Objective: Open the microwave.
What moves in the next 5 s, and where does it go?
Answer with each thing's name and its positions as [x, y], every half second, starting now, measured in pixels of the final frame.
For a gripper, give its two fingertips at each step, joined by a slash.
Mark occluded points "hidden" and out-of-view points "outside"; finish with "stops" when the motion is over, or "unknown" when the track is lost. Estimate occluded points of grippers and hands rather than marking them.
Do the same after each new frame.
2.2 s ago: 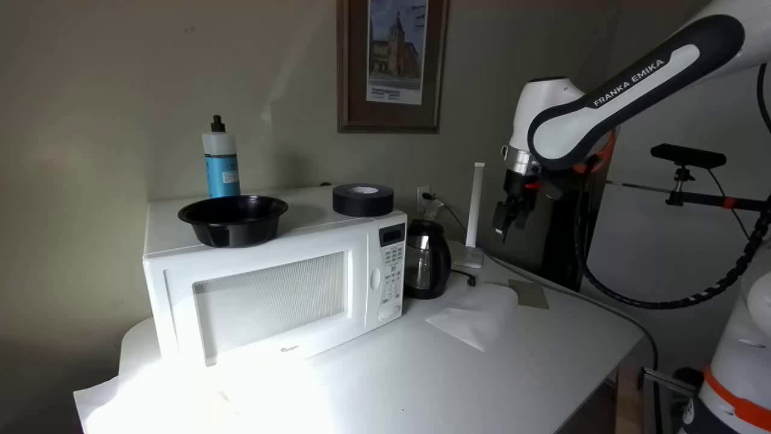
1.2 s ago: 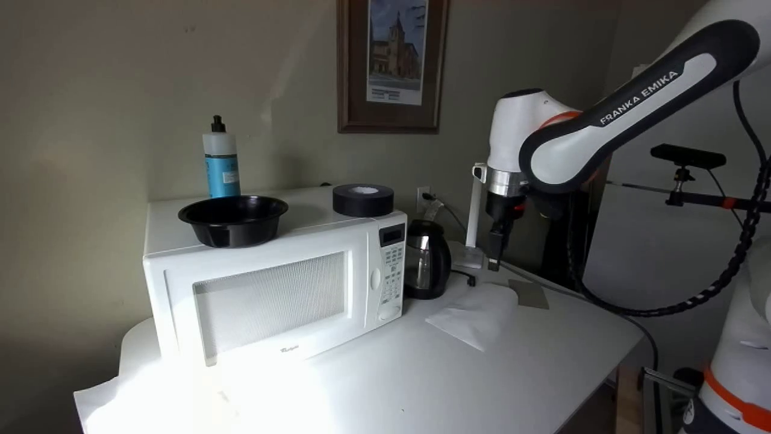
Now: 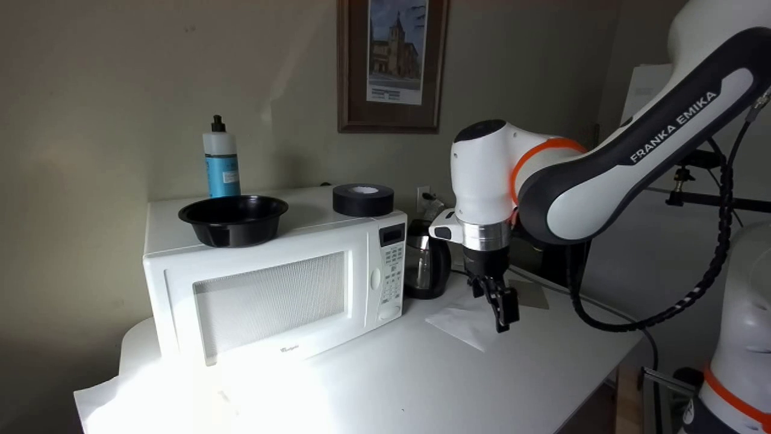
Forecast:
gripper: [479, 296]/[502, 327] [485, 309]/[514, 338] [481, 309]/[516, 337] [483, 330]/[528, 351] [483, 316]/[525, 327] [466, 314]/[509, 322] [451, 326]/[490, 322] [443, 320]/[479, 311] [417, 313]/[449, 302] [407, 322]/[436, 311] [406, 323]/[432, 314]

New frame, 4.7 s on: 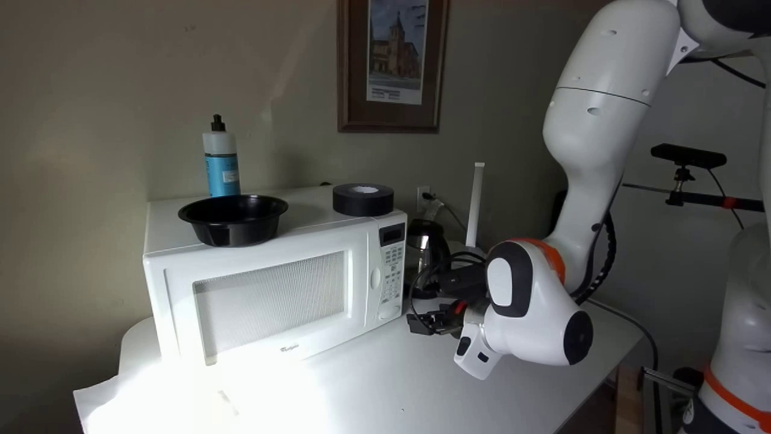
gripper: [408, 321]/[438, 311] [403, 325]/[424, 318] [403, 326]/[406, 325] [403, 327]/[403, 327] [409, 324]/[409, 324] [399, 321]/[400, 321] [400, 319]/[400, 319] [392, 314]/[393, 314] [390, 320]/[390, 320] [395, 318]/[395, 318] [396, 317]/[396, 317]

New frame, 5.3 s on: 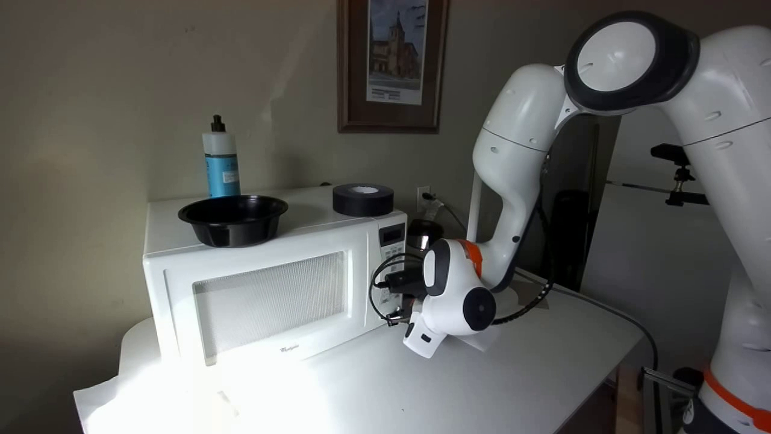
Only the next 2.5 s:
gripper: [395, 316]/[396, 316] [393, 314]/[394, 314] [385, 316]/[386, 316] [404, 323]/[404, 323] [444, 302]/[444, 301] [450, 236]/[450, 236]

